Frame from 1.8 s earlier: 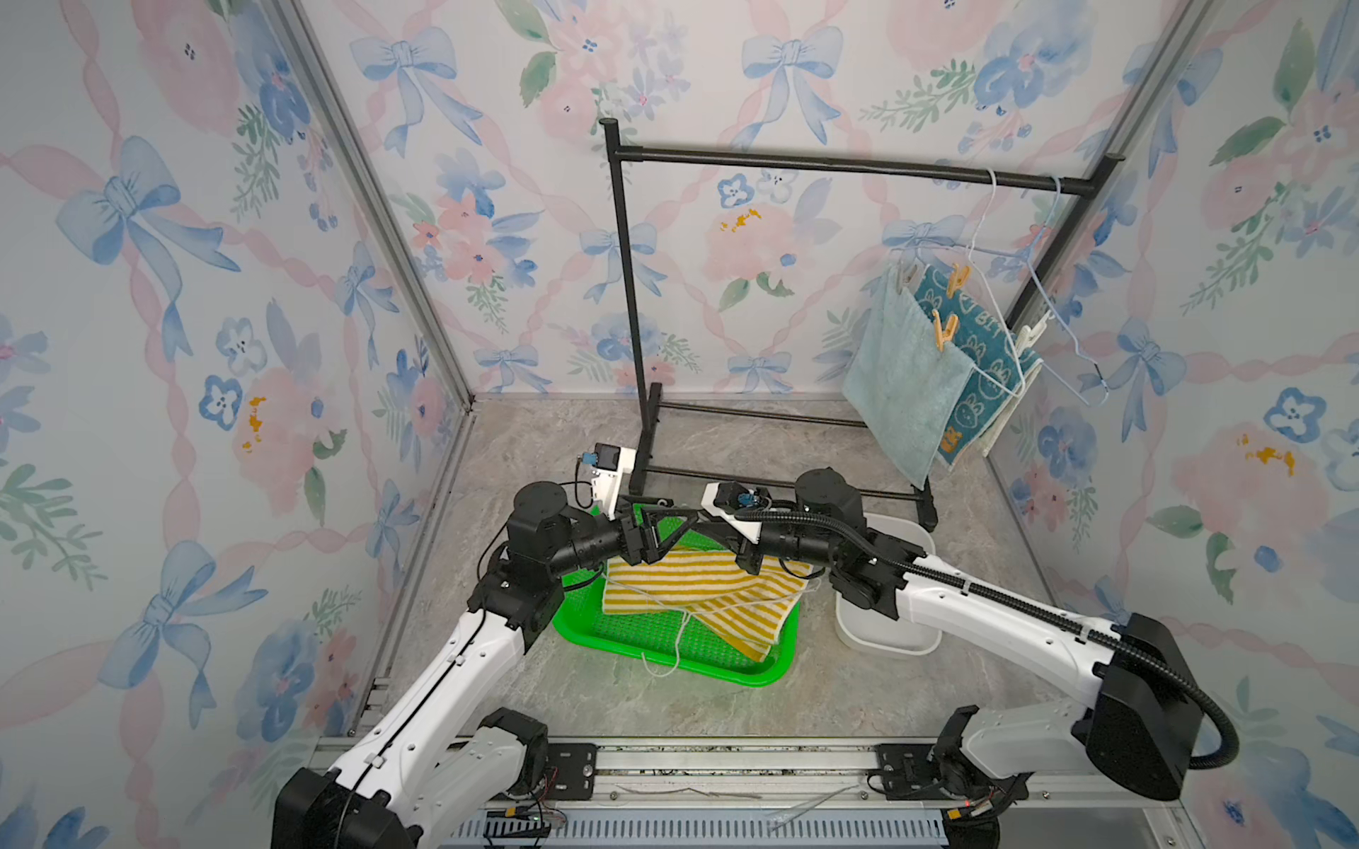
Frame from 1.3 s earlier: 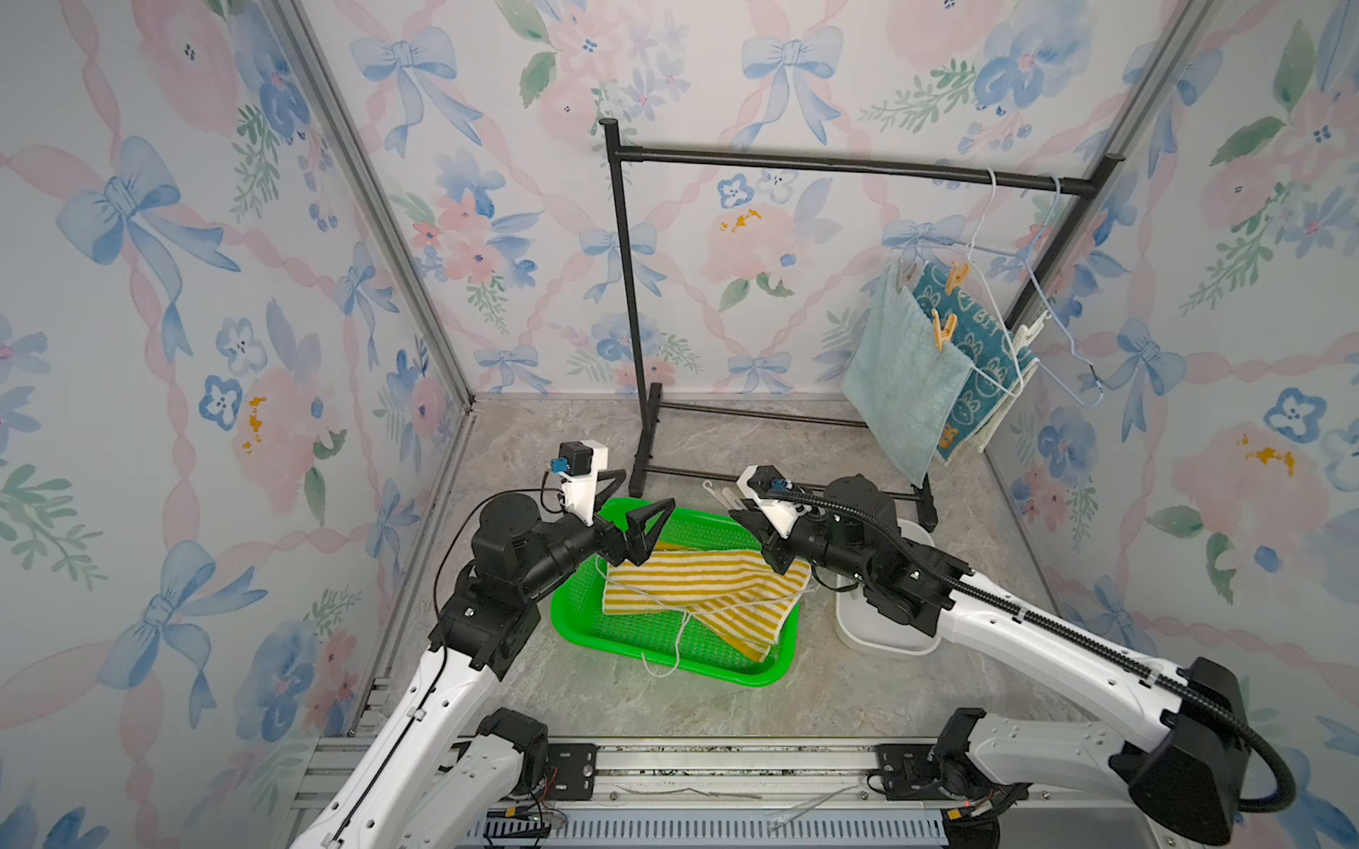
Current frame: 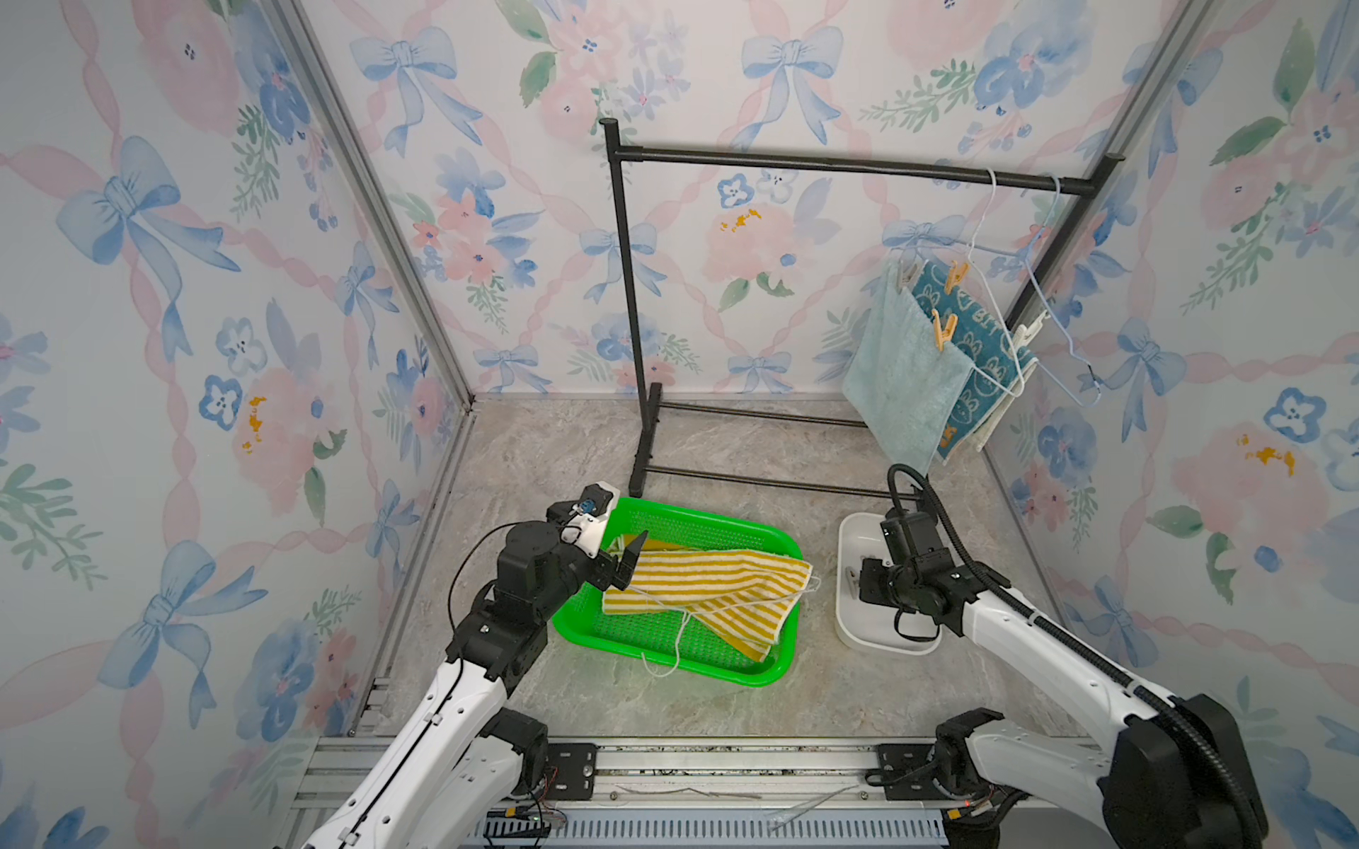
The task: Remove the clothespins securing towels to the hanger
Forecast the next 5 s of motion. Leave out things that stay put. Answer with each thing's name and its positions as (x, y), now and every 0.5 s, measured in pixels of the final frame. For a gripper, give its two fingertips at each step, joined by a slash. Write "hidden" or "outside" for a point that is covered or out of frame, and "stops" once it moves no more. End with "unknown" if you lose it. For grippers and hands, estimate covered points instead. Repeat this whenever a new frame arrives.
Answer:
yellow striped towel: (713, 592) (713, 592) (713, 592) (713, 592) (713, 592) (713, 592) (712, 591) (711, 585) (709, 574) stops
white wire hanger: (699, 601) (699, 601) (699, 601) (699, 601) (699, 601) (699, 601) (699, 595) (707, 580) (727, 549) (743, 524) (743, 524)
robot's left gripper: (592, 502)/(644, 533) (593, 502)/(645, 534) (589, 502)/(642, 533) (577, 500)/(632, 528) (568, 498)/(625, 524) (565, 496)/(621, 521) (564, 496)/(621, 521) (562, 494)/(620, 521) (576, 497)/(628, 523) (634, 510)/(675, 540) (685, 514)/(723, 551)
robot's right gripper: (866, 580)/(874, 582) (856, 577)/(874, 581) (837, 542)/(856, 539) (758, 574)/(778, 543) (713, 619)/(716, 572) (699, 621)/(696, 594) (695, 605)/(694, 600) (696, 590)/(696, 588) (715, 538)/(716, 537) (738, 514)/(740, 513) (737, 517)/(738, 516)

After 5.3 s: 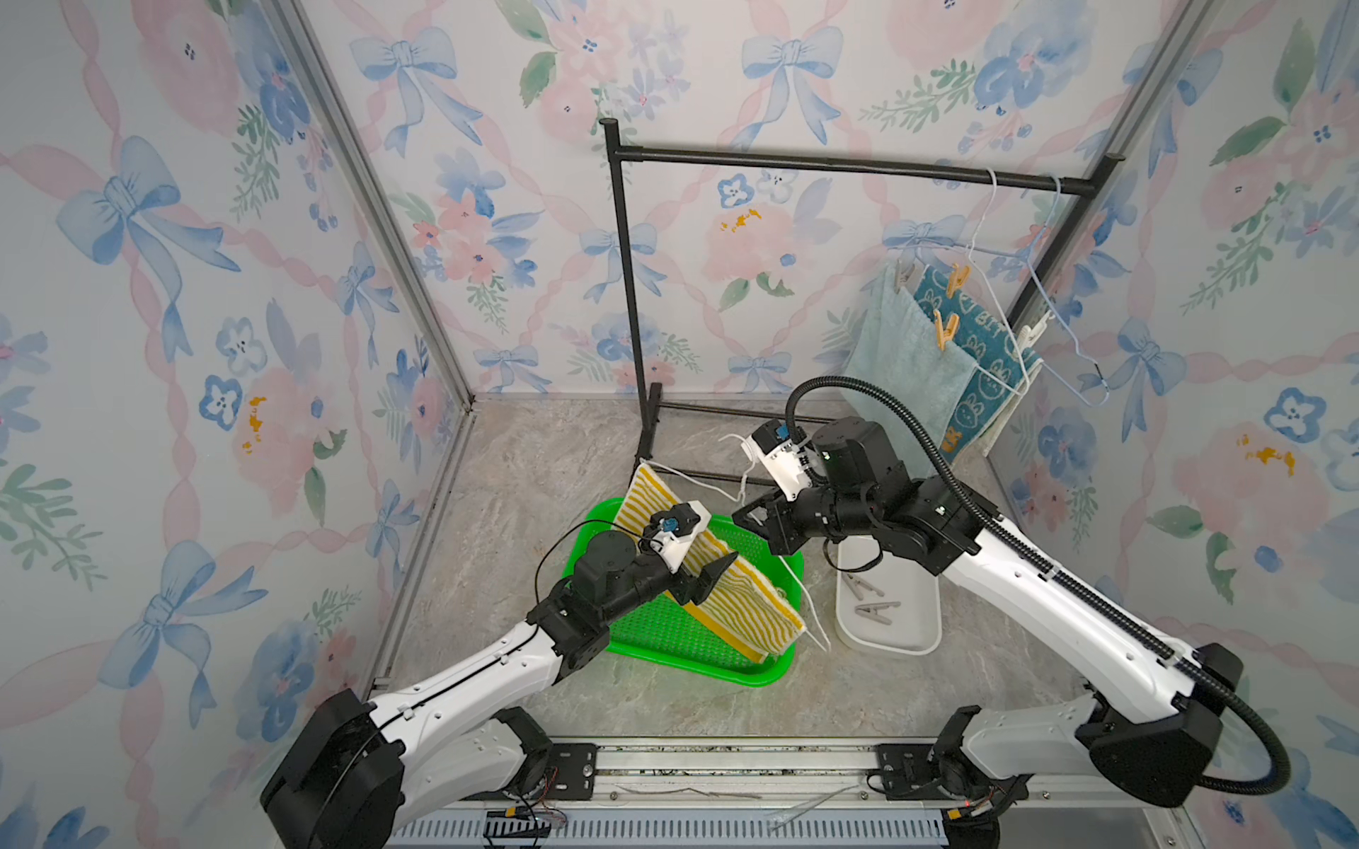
yellow striped towel: (707, 565) (707, 565) (706, 567) (709, 570) (713, 545) (700, 510) (682, 507) (690, 531) (722, 559) (691, 590) (682, 594)
white wire hanger: (743, 524) (741, 528) (740, 526) (737, 529) (740, 534) (744, 535) (747, 535) (798, 524) (828, 521) stops
robot's left gripper: (702, 516)/(735, 554) (714, 525)/(731, 547) (721, 535)/(723, 537) (707, 526)/(708, 528) (701, 475)/(702, 478) (691, 411)/(693, 414) (670, 398)/(672, 400) (682, 437)/(684, 439) (719, 470)/(721, 472) (647, 519)/(649, 520) (590, 526)/(626, 532)
robot's right gripper: (736, 517)/(737, 517) (732, 518)/(733, 517) (732, 519)/(733, 518) (732, 517)/(733, 516) (735, 524)/(736, 523) (740, 530)/(741, 529) (748, 527)/(750, 526) (802, 504)/(803, 504) (836, 502)/(837, 502) (831, 509)/(832, 509) (824, 512)/(826, 512)

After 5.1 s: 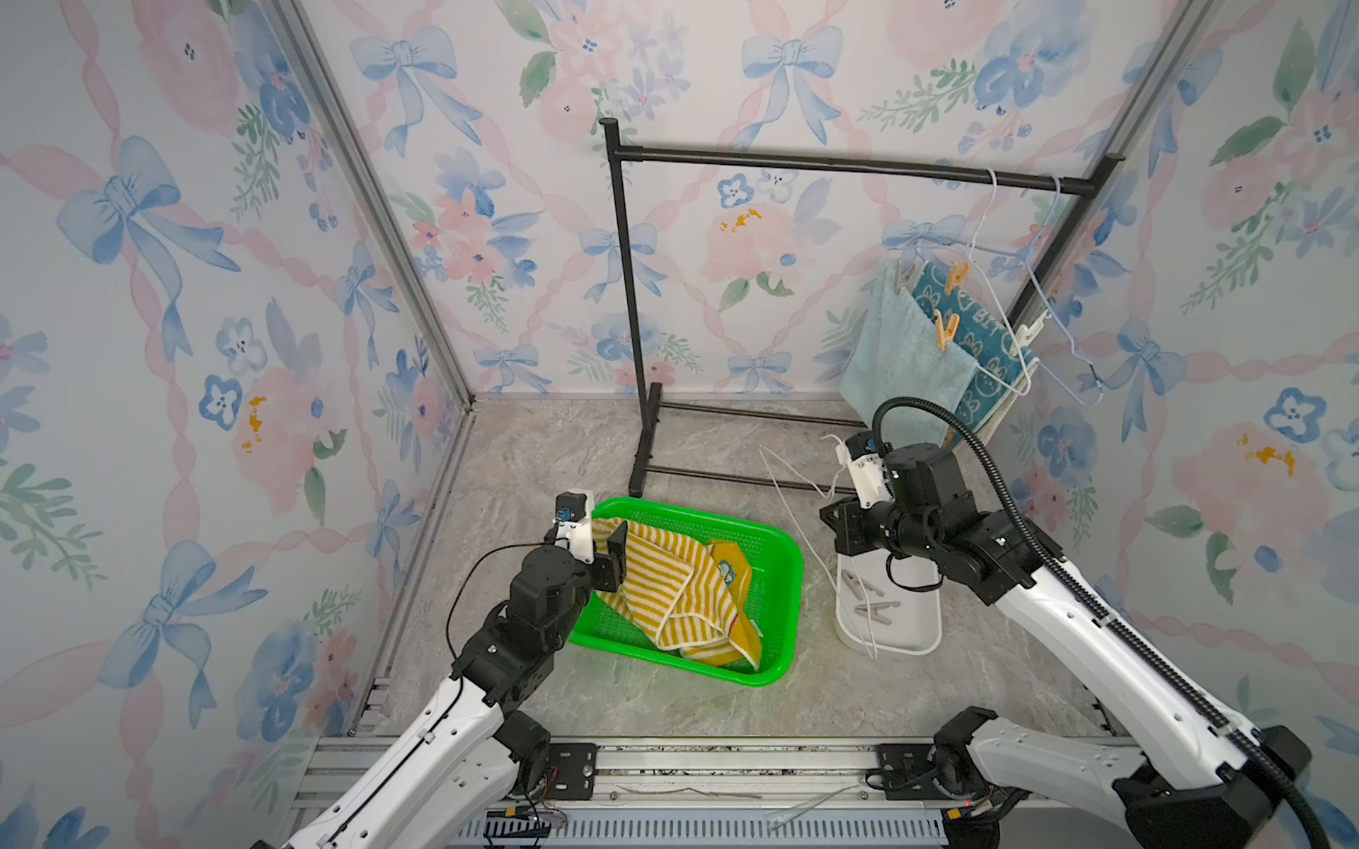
white wire hanger: (826, 529) (803, 530) (781, 532) (763, 544) (753, 549) (750, 548) (753, 549) (754, 551) (754, 522) (758, 439) (759, 335)
robot's left gripper: (586, 518)/(624, 524) (587, 466)/(632, 485) (659, 462)/(685, 509) (713, 479)/(716, 520) (718, 500)/(717, 510) (715, 503)/(714, 505) (713, 501)/(713, 503) (712, 500)/(712, 502) (711, 478)/(714, 512) (654, 448)/(682, 501) (607, 495)/(645, 541)
robot's right gripper: (824, 513)/(825, 512) (810, 512)/(811, 511) (780, 522)/(781, 521) (752, 538)/(753, 537) (741, 540)/(742, 539) (749, 547)/(762, 534) (795, 587)/(820, 562) (804, 605)/(815, 594) (811, 587)/(812, 586) (820, 516)/(821, 515) (801, 399)/(803, 398)

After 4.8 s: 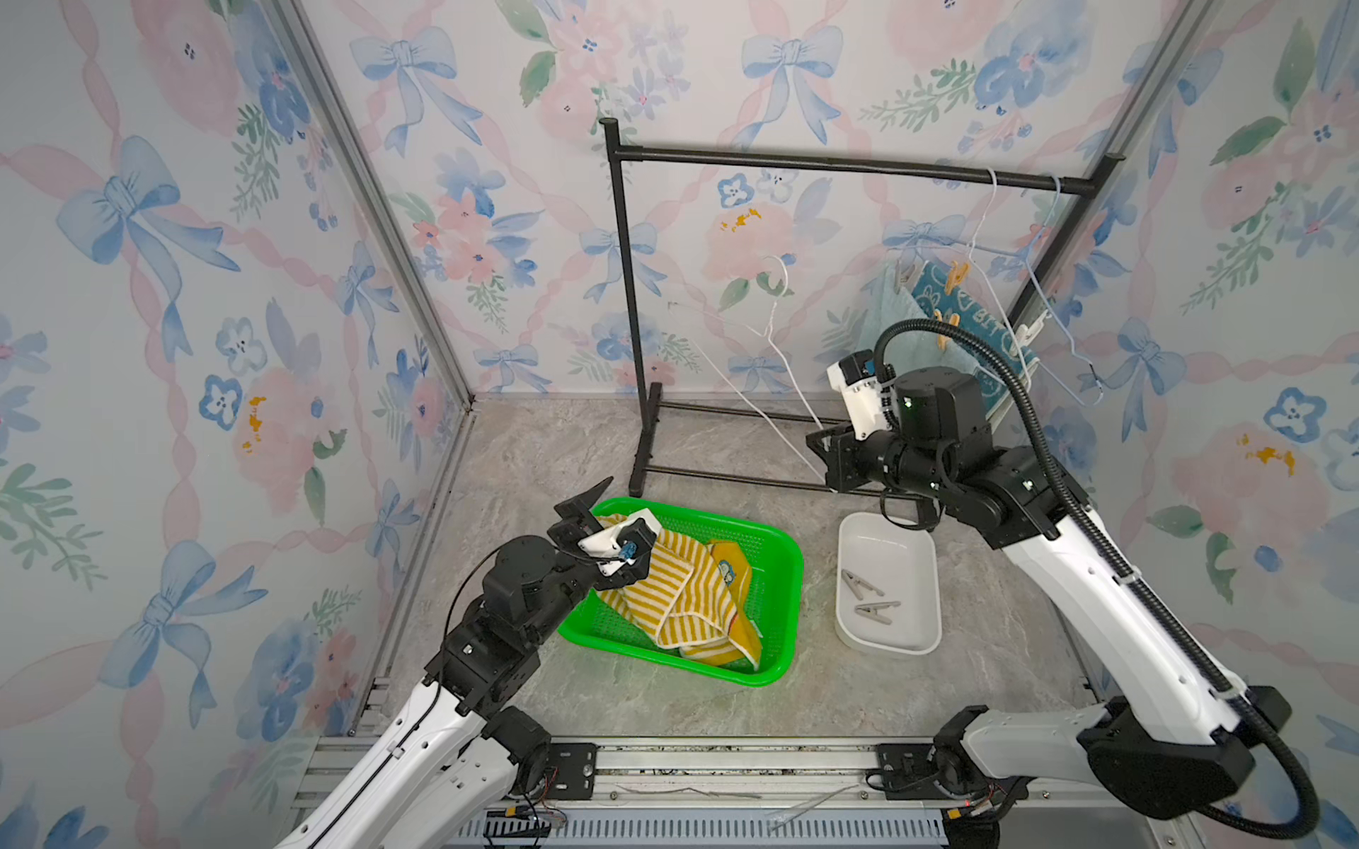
white wire hanger: (769, 374) (739, 259) (736, 232) (728, 247) (740, 257) (738, 262) (731, 258) (724, 250) stops
light blue towel: (907, 376) (907, 376) (907, 376) (907, 376) (907, 376) (907, 376) (907, 376) (907, 376) (907, 376) (905, 378) (900, 348)
white wire hanger: (968, 287) (968, 287) (968, 287) (968, 287) (968, 287) (968, 287) (968, 287) (968, 287) (968, 287) (964, 286) (963, 259)
grey clothespin: (907, 278) hidden hidden (907, 278) hidden hidden hidden (907, 278) (907, 278) (911, 274) (912, 242)
robot's right gripper: (811, 439)/(812, 438) (777, 337)/(779, 336) (767, 320)/(768, 321) (752, 328)/(754, 328) (744, 343)/(765, 341) (791, 349)/(833, 340) (921, 352)/(977, 350) (996, 350)/(1057, 357) (982, 332)/(1025, 336) (983, 336)/(990, 336) (975, 330)/(976, 330)

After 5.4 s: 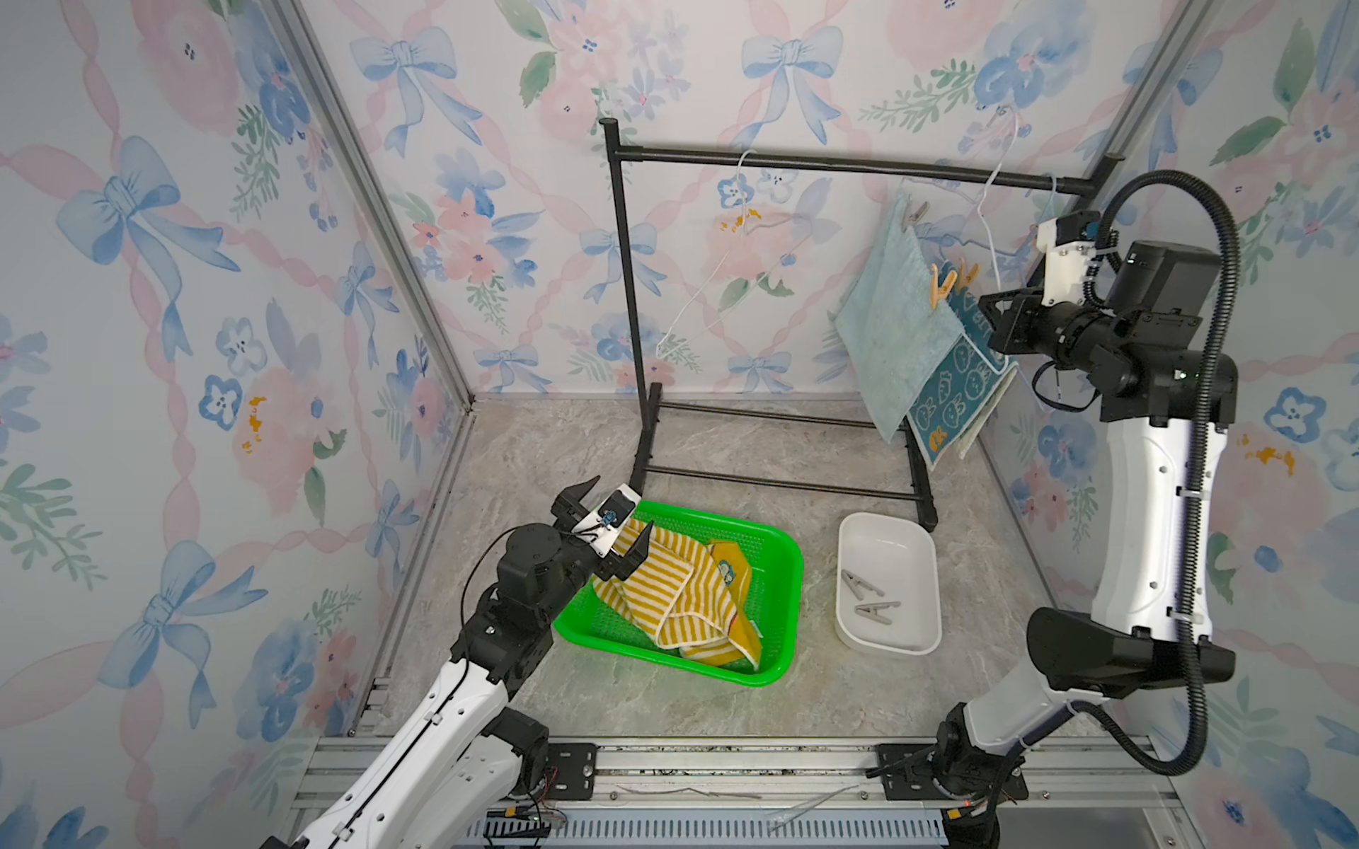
white wire hanger: (718, 248) (720, 250) (727, 255) (735, 259) stops
light blue towel: (896, 325) (896, 369) (846, 443) (736, 525) (698, 559) (698, 577) (699, 584) stops
white wire hanger: (962, 238) (962, 287) (919, 385) (819, 454) (754, 483) (736, 508) (730, 520) (728, 524) (728, 525) (728, 534) (728, 537)
orange clothespin: (941, 284) (939, 337) (891, 438) (814, 513) (760, 529) (747, 544) (743, 549) (742, 552) (745, 559) (745, 569) (745, 573)
grey clothespin: (913, 216) (909, 259) (835, 339) (712, 423) (661, 469) (660, 502) hidden hidden hidden hidden hidden
robot's left gripper: (600, 480)/(649, 522) (599, 480)/(647, 520) (590, 477)/(638, 516) (554, 456)/(612, 494) (560, 447)/(611, 489) (636, 442)/(657, 492) (676, 467)/(680, 494) (679, 485)/(679, 487) (679, 495)/(680, 497) (682, 509)/(682, 512) (684, 512)/(684, 514)
robot's right gripper: (984, 300)/(986, 300) (979, 354)/(981, 354) (944, 458)/(946, 457) (880, 522)/(880, 521) (816, 533)/(816, 531) (795, 544)/(795, 543) (790, 552)/(790, 551) (787, 551)/(787, 548) (789, 558)/(796, 529) (794, 578)/(809, 529) (766, 612)/(775, 550)

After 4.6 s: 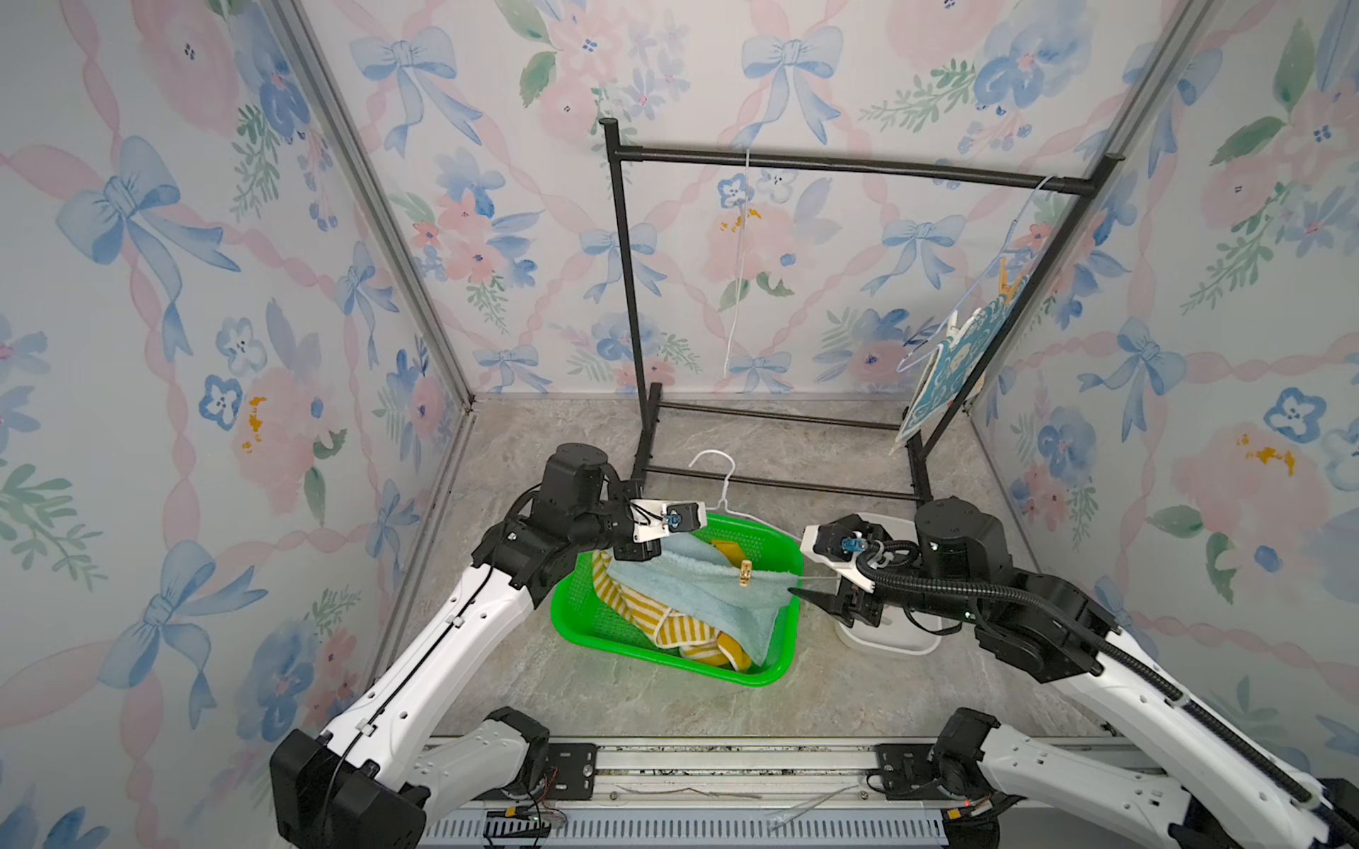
orange clothespin: (745, 571) (745, 573) hidden hidden hidden hidden hidden (865, 514) hidden (879, 565) (875, 566)
robot's right gripper: (791, 588)/(805, 535) (760, 613)/(768, 552) (745, 607)/(753, 551) (740, 592)/(745, 559) (739, 577)/(741, 566) (739, 569)/(742, 558) (774, 539)/(780, 528) (865, 516)/(874, 511) (885, 564)/(894, 563) (878, 564)/(894, 565) (873, 564)/(897, 565)

